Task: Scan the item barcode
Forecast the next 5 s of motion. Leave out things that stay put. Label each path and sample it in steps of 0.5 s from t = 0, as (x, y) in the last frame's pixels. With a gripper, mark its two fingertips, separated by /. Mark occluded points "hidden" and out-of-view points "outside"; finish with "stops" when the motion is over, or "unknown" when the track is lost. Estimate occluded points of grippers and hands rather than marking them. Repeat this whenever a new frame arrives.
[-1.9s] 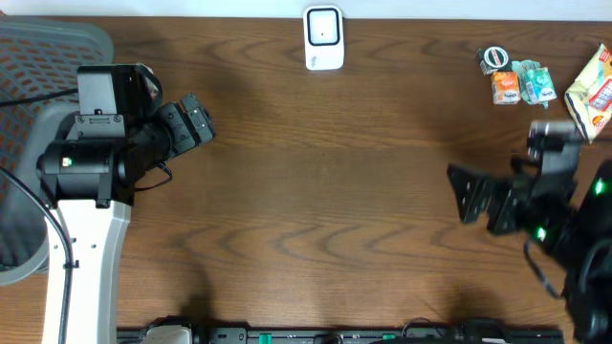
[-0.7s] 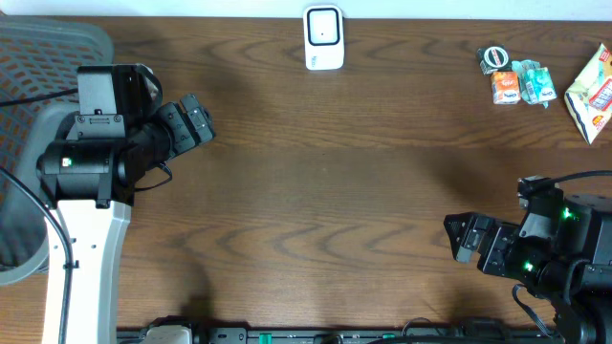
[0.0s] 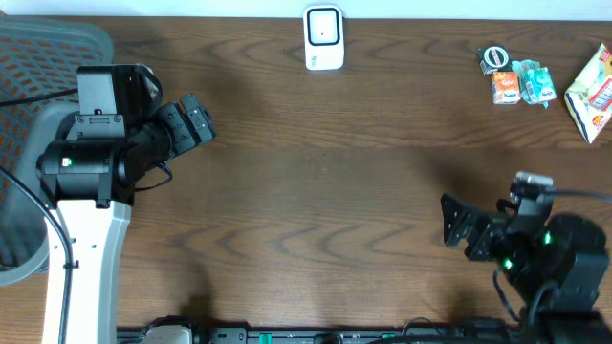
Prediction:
robot's left gripper: (160, 139)/(207, 116) (160, 139)/(207, 116) (160, 139)/(207, 116) (160, 139)/(207, 116) (160, 139)/(207, 116) (160, 139)/(207, 116) (160, 139)/(207, 116) (160, 139)/(207, 116) (162, 152)/(209, 128) (179, 160)/(226, 158) (177, 172)/(226, 176)
robot's right gripper: (445, 198)/(495, 201) (450, 187)/(500, 186) (445, 188)/(494, 186) (444, 195)/(494, 195) stops

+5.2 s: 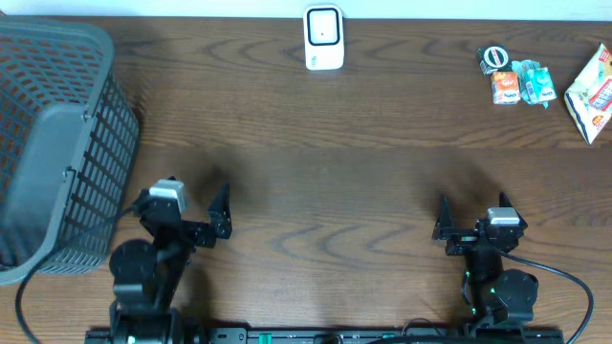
robot's left gripper: (176, 178)/(225, 184) (169, 182)/(222, 192) (163, 178)/(219, 189) (165, 181)/(219, 189) (162, 196)/(211, 194) (160, 196)/(209, 194) (165, 194)/(216, 197) stops

